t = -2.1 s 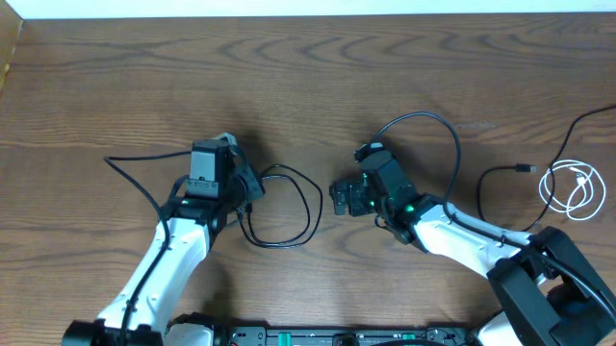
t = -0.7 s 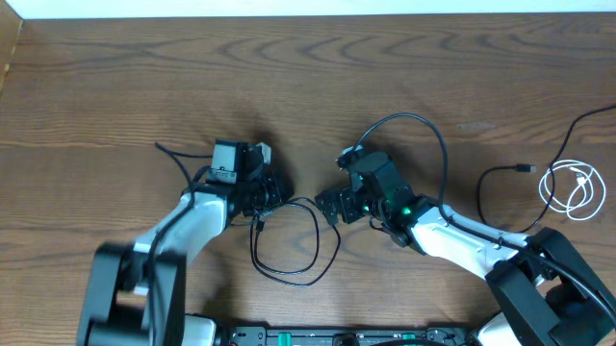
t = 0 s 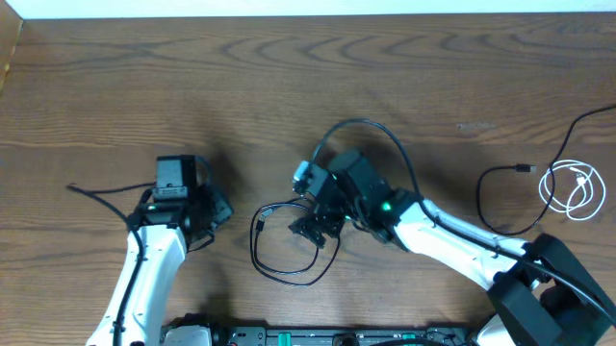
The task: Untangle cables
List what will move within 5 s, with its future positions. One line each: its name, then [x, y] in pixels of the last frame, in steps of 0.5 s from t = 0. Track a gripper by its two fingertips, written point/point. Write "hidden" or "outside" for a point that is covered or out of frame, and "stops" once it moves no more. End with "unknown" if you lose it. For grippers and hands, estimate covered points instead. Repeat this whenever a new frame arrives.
looped black cable: [295, 241] [295, 241] [295, 244] [300, 224] [307, 205] [327, 194] [346, 183] [355, 183] [353, 187] stops
robot's left gripper: [215, 212]/[221, 207] [196, 230]/[218, 215] stops
robot's right gripper: [291, 227]/[312, 190] [287, 216]/[293, 187] [294, 205]/[295, 202] [309, 187]/[309, 187] [332, 164]/[332, 164] [386, 147]/[386, 147] [400, 143]/[400, 143] [382, 161]/[382, 161] [373, 170]/[374, 170] [364, 175]/[378, 173] [357, 178]/[369, 176]

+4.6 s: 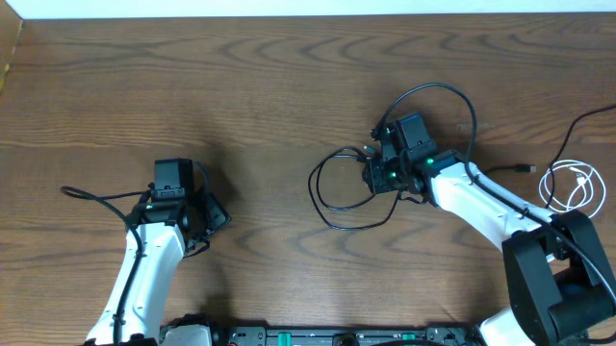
looped black cable: [352, 187] [349, 187] [346, 187] [408, 180] [469, 172] [518, 166] stops
robot's right gripper: [366, 176]/[380, 173] [357, 179]/[363, 178] [355, 166]/[355, 166] [436, 110]/[436, 110] [560, 115]/[560, 115] [588, 108]/[588, 108] [548, 113]/[594, 130] [488, 127]/[540, 139] [478, 145]/[528, 157] stops

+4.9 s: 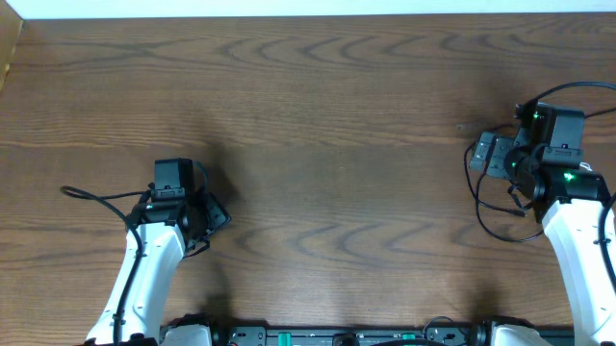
robot's right gripper: [478, 145]/[528, 157] [478, 145]/[528, 157] [478, 145]/[528, 157] [478, 145]/[528, 157] [500, 134]/[558, 146] [490, 154]/[549, 163] [477, 208]/[536, 214] [478, 229]/[537, 235] [477, 231]/[536, 237] [477, 241]/[535, 246] [466, 245]/[520, 250]

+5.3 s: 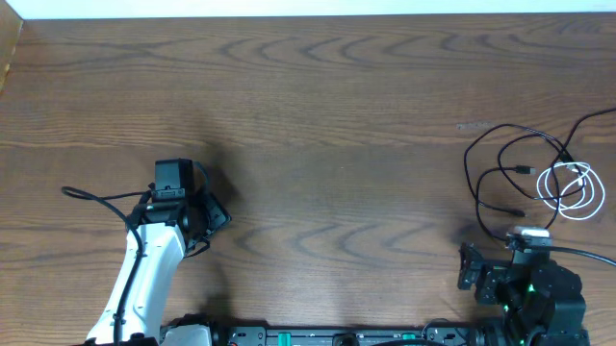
robot's right gripper: [465, 246]/[518, 250] [459, 250]/[510, 255] [469, 189]/[523, 190] [464, 192]/[515, 194] [464, 192]/[515, 194] [463, 192]/[515, 194] [462, 196]/[518, 191] [462, 196]/[519, 190] [462, 196]/[519, 190] [456, 197]/[512, 189] [448, 199]/[503, 189]

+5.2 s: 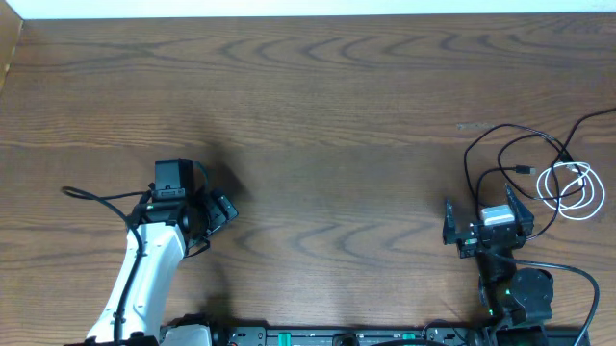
robot's left gripper: [189, 235]/[225, 209] [186, 229]/[223, 202] [176, 214]/[214, 187] [177, 215]/[215, 188] [173, 228]/[212, 202] [176, 238]/[214, 213] [175, 240]/[213, 217] [160, 216]/[200, 199] [128, 188]/[175, 182] [153, 189]/[194, 179] [166, 197]/[204, 184]

